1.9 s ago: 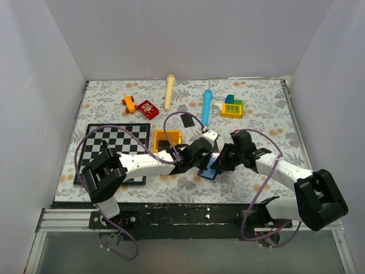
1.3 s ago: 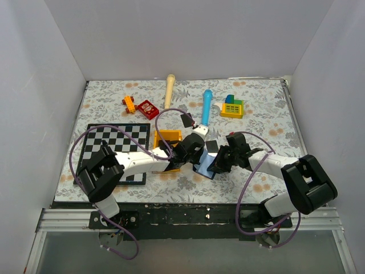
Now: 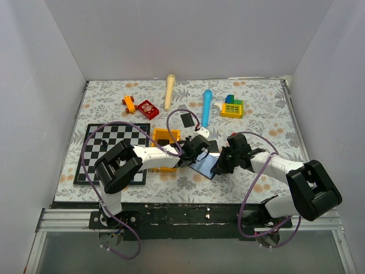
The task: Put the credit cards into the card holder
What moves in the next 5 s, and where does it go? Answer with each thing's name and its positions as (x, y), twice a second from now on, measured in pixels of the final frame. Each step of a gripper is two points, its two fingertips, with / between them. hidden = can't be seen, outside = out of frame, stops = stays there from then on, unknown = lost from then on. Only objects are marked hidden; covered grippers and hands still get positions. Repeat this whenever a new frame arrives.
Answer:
robot's left gripper: (187, 152)/(192, 155) (185, 145)/(195, 151) (203, 150)/(204, 150) (203, 163)/(203, 163) (198, 161)/(199, 161) (199, 161)/(199, 161) (199, 161)/(199, 161) (199, 161)/(199, 161) (199, 161)/(199, 161) (202, 156)/(203, 157) (213, 149)/(215, 150)
robot's right gripper: (212, 170)/(212, 170) (212, 170)/(212, 170) (212, 170)/(212, 170) (212, 170)/(212, 170) (215, 172)/(215, 172) (213, 156)/(213, 156) (206, 159)/(206, 159) (207, 165)/(207, 165) (212, 168)/(212, 168) (215, 162)/(215, 162) (234, 154)/(236, 155)

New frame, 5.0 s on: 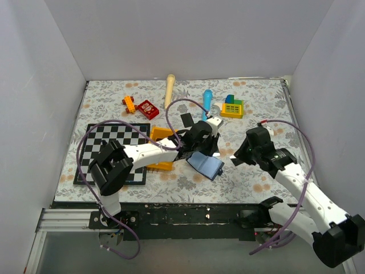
black credit card: (240, 159) (240, 159) (240, 159) (242, 161) (245, 167) (245, 172) (243, 175) (242, 176) stops
robot's left gripper: (215, 148)/(217, 150) (226, 156)/(234, 163) (235, 146)/(243, 153) (236, 152)/(242, 160) (241, 161)/(244, 166) (238, 174)/(241, 179) (219, 184)/(223, 189) (240, 171)/(246, 178) (240, 169)/(245, 176) (237, 178)/(242, 184) (216, 186)/(221, 192)
robot's right gripper: (235, 154)/(238, 155) (252, 148)/(263, 155) (260, 149)/(270, 157) (264, 149)/(275, 157) (268, 149)/(278, 156) (268, 149)/(278, 156) stops

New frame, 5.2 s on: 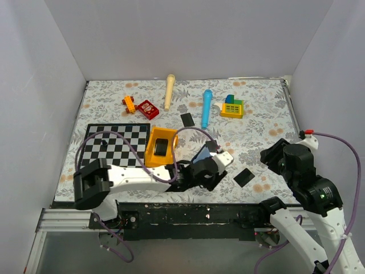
robot's left gripper: (214, 174)/(219, 179) (215, 153)/(215, 153) (217, 158)/(217, 159) (209, 160)/(209, 160) (203, 159)/(204, 160) (200, 160)/(201, 161) (195, 156)/(196, 156) (194, 155)/(195, 156) (194, 152)/(195, 152) (199, 150)/(199, 150) (217, 161)/(218, 162)
robot's right gripper: (262, 151)/(271, 157) (238, 154)/(238, 154) (224, 152)/(224, 152) (217, 154)/(217, 154) (210, 162)/(210, 162) (211, 165)/(211, 165) (211, 164)/(211, 164) (211, 164)/(211, 164) (212, 164)/(212, 164) (216, 161)/(216, 161) (239, 165)/(242, 166)

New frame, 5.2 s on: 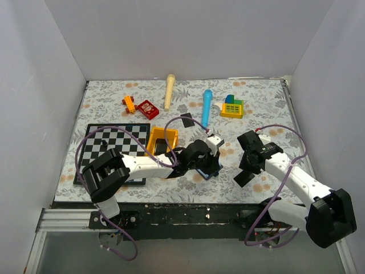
black credit card: (244, 178) (244, 178) (244, 178) (238, 180) stops
robot's left gripper: (218, 165)/(220, 167) (216, 165)/(218, 167) (209, 161)/(212, 163) (198, 147)/(201, 148) (193, 146)/(197, 147) (194, 146)/(197, 147) (192, 147)/(196, 149) (192, 147)/(195, 149) (205, 153)/(211, 157) (237, 167)/(244, 174) (243, 166)/(250, 174)
robot's right gripper: (244, 168)/(250, 170) (245, 172)/(251, 175) (237, 174)/(243, 177) (227, 182)/(231, 183) (237, 165)/(242, 167) (235, 169)/(240, 171) (228, 175)/(232, 177) (216, 183)/(220, 184) (249, 157)/(253, 161) (273, 151)/(278, 155) (275, 152)/(279, 156)

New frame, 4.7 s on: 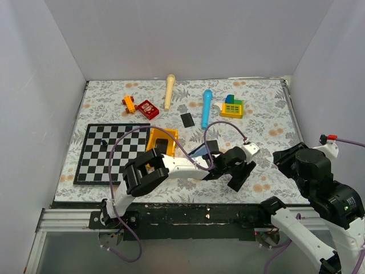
black credit card: (237, 181) (237, 181) (235, 183) (232, 186) (229, 187) (221, 186) (221, 186) (220, 188) (219, 192) stops
robot's left gripper: (241, 167)/(249, 175) (241, 165)/(248, 174) (238, 170)/(244, 178) (227, 179)/(234, 187) (228, 174)/(236, 184) (228, 172)/(236, 181) (226, 175)/(234, 184) (221, 182)/(228, 190) (216, 186)/(222, 194) (209, 187)/(216, 194) (228, 176)/(237, 185)

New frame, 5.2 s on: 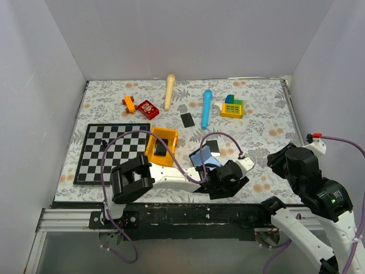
black credit card: (219, 192) (215, 193) (211, 194) (207, 195) (206, 195) stops
robot's left gripper: (230, 179)/(238, 188) (228, 184)/(232, 190) (220, 186)/(225, 192) (212, 189)/(217, 194) (208, 189)/(213, 194) (202, 189)/(207, 194) (202, 168)/(209, 175) (203, 151)/(208, 154) (210, 160)/(211, 160) (209, 161)/(210, 162) (203, 156)/(204, 156)
robot's right gripper: (269, 155)/(274, 159) (269, 156)/(274, 159) (269, 155)/(274, 159) (268, 155)/(273, 159) (267, 155)/(273, 159) (266, 154)/(271, 158) (260, 155)/(266, 158) (230, 156)/(230, 156) (211, 157)/(211, 157) (211, 161)/(211, 161) (212, 165)/(212, 165)

